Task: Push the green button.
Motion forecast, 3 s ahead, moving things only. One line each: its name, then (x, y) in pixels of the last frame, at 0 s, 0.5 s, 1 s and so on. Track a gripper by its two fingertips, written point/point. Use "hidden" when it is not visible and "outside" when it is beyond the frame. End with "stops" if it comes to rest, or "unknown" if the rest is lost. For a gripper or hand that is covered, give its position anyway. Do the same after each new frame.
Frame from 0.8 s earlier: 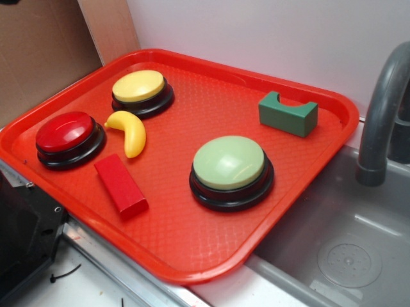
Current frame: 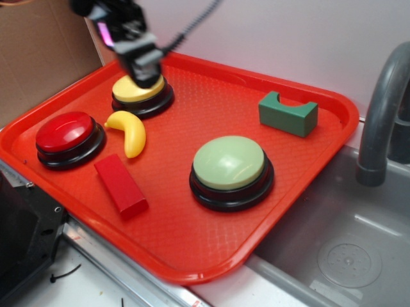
robot's right gripper: (134, 51)/(158, 77) (239, 100)/(250, 137) (231, 141)/(238, 179) (220, 133)/(222, 172) (198, 94)/(206, 125) (183, 78)/(192, 108) (175, 66)/(184, 97)

